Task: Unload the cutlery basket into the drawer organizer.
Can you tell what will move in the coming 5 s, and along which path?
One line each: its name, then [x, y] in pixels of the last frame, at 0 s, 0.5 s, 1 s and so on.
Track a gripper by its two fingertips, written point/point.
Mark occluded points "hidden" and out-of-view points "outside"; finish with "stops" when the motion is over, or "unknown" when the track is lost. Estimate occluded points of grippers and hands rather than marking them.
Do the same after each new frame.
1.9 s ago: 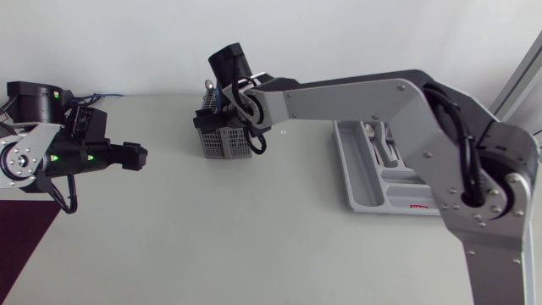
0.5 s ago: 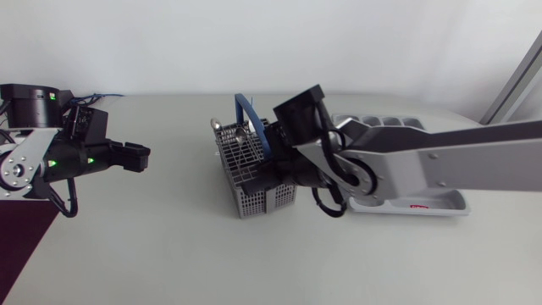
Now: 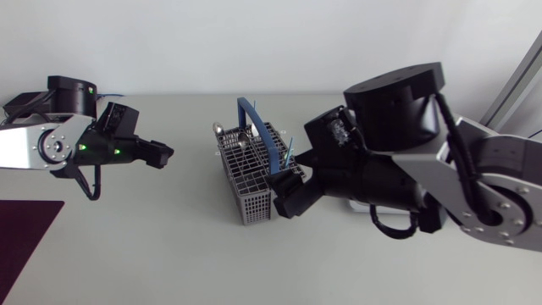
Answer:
small metal spoon: [223, 141] [223, 141] [223, 141] [214, 149] [206, 161] [202, 173] [202, 173] [202, 173] [208, 175] [212, 178] [213, 178]
small metal spoon: [245, 151] [245, 151] [245, 151] [241, 156] [237, 160] [235, 162] [235, 162] [235, 162] [241, 164] stops
robot's left gripper: [152, 149]/[180, 158] [195, 133]/[211, 138] [221, 126]/[228, 127] [218, 137]/[224, 139] [198, 174]/[203, 178] [198, 182]/[204, 188] [185, 182]/[192, 187] [187, 174]/[195, 179] [200, 178]/[207, 184] [195, 181]/[204, 189] [176, 182]/[190, 198]
robot's right gripper: [265, 183]/[297, 162] [300, 227]/[319, 205] [296, 212]/[303, 205] [299, 184]/[305, 179] [303, 156]/[309, 152] [306, 148]/[312, 144] [314, 150]/[335, 136] [304, 169]/[327, 149] [303, 179]/[327, 158] [300, 183]/[326, 158] [269, 198]/[296, 168]

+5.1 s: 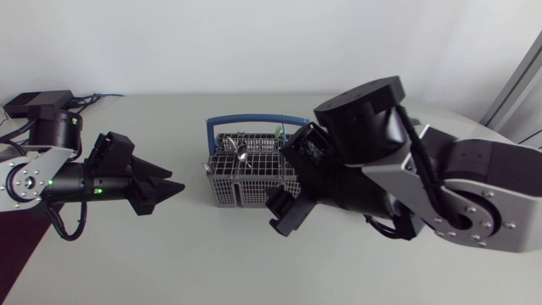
small metal spoon: [213, 178] hidden hidden hidden hidden [213, 178] [213, 178] [213, 178] [212, 176] [211, 172] [203, 154]
robot's left gripper: [173, 180]/[188, 197] [164, 186]/[181, 205] [158, 185]/[175, 203] [154, 187]/[171, 204] [168, 173]/[182, 195] [198, 167]/[197, 207] [207, 156]/[196, 192] [210, 162]/[203, 181] [209, 170]/[206, 177] [209, 165]/[208, 169] [199, 141]/[198, 146]
robot's right gripper: [265, 195]/[293, 164] [220, 190]/[246, 162] [204, 182]/[229, 156] [208, 177]/[225, 158] [209, 187]/[233, 162] [234, 203]/[262, 174] [243, 219]/[266, 188] [247, 211]/[270, 182] [251, 214]/[274, 185] [254, 217]/[277, 187] [251, 212]/[276, 180]

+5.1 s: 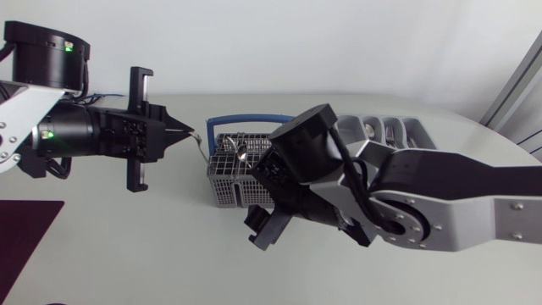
small metal spoon: [202, 150] [194, 128] [216, 139] [231, 149] [232, 154] [232, 154] [233, 156] [232, 159] [285, 172] [338, 185] [378, 194]
robot's left gripper: [194, 138]/[194, 143] [177, 113]/[179, 118] [196, 130]/[200, 132] [212, 141]/[215, 143] [214, 148]/[217, 150] [214, 149]/[217, 151] [216, 152]/[219, 153] [213, 151]/[221, 156] [181, 100]/[210, 107] [211, 146]/[238, 167] [223, 161]/[249, 184]
robot's right gripper: [250, 210]/[275, 178] [241, 191]/[271, 155] [229, 174]/[261, 135] [225, 172]/[245, 144] [227, 167]/[238, 149] [230, 163]/[236, 154] [234, 160]/[236, 157] [234, 160]/[234, 160] [252, 178]/[252, 178] [333, 192]/[333, 192] [383, 199]/[383, 199]

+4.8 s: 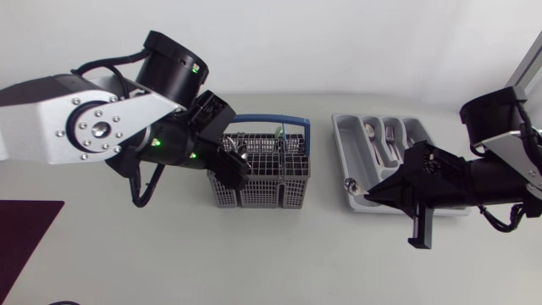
small metal spoon: [370, 193] [389, 196] [408, 199] [412, 202] [412, 203] [412, 203] [412, 203] [412, 203] hidden hidden hidden
robot's left gripper: [222, 155]/[248, 178] [226, 160]/[251, 182] [229, 152]/[254, 173] [230, 150]/[255, 171] [233, 145]/[257, 164] [231, 154]/[249, 167] [238, 157]/[245, 162] [241, 152]/[244, 153] [240, 152]/[243, 154] [236, 152]/[239, 155] [235, 148]/[238, 150]
robot's right gripper: [365, 199]/[365, 199] [400, 190]/[400, 190] [411, 199]/[411, 198] [419, 198]/[419, 171] [397, 216]/[401, 177] [378, 233]/[383, 190] [377, 239]/[382, 196] [377, 240]/[382, 196] [372, 251]/[378, 205] [369, 253]/[375, 206] [368, 253]/[374, 207]

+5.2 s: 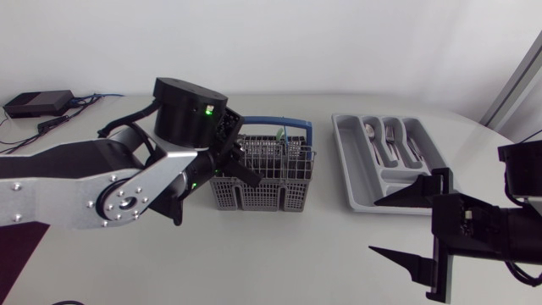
small metal spoon: [241, 158] [239, 160] [240, 162] [238, 161] [237, 160] [234, 157] [230, 157] [223, 141] [245, 145] [254, 146] [256, 148]
robot's left gripper: [234, 145]/[237, 147] [230, 147]/[234, 149] [230, 143]/[233, 146] [225, 144]/[228, 146] [225, 140]/[228, 143] [222, 133]/[225, 136] [218, 128]/[222, 131] [206, 128]/[210, 131] [227, 139]/[230, 140] [238, 137]/[241, 138] [238, 139]/[242, 139]
robot's right gripper: [368, 251]/[374, 205] [367, 255]/[372, 209] [360, 250]/[367, 205] [318, 237]/[330, 196] [283, 227]/[297, 189] [267, 229]/[282, 191] [261, 230]/[275, 191] [267, 206]/[286, 167] [246, 183]/[274, 142] [245, 167]/[266, 138] [254, 163]/[266, 146]

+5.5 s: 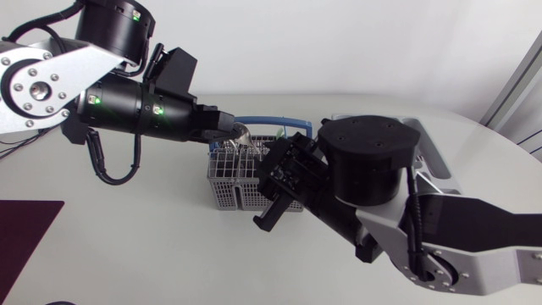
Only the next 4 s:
small metal spoon: [257, 150] [257, 150] [258, 152] [259, 152] [258, 157] [331, 173] [392, 189] [409, 198] [412, 203]
robot's left gripper: [240, 141]/[243, 142] [240, 142]/[243, 142] [242, 143]/[245, 144] [242, 144]/[245, 145] [233, 132]/[254, 134] [175, 103]/[205, 103] [163, 140]/[195, 152] [163, 156]/[195, 172] [167, 157]/[198, 175]
robot's right gripper: [255, 159]/[265, 145] [256, 157]/[263, 147] [253, 155]/[258, 149] [255, 149]/[256, 148] [255, 155]/[255, 155] [327, 175]/[327, 175] [391, 195]/[391, 195] [408, 197]/[408, 197] [410, 208]/[411, 194]

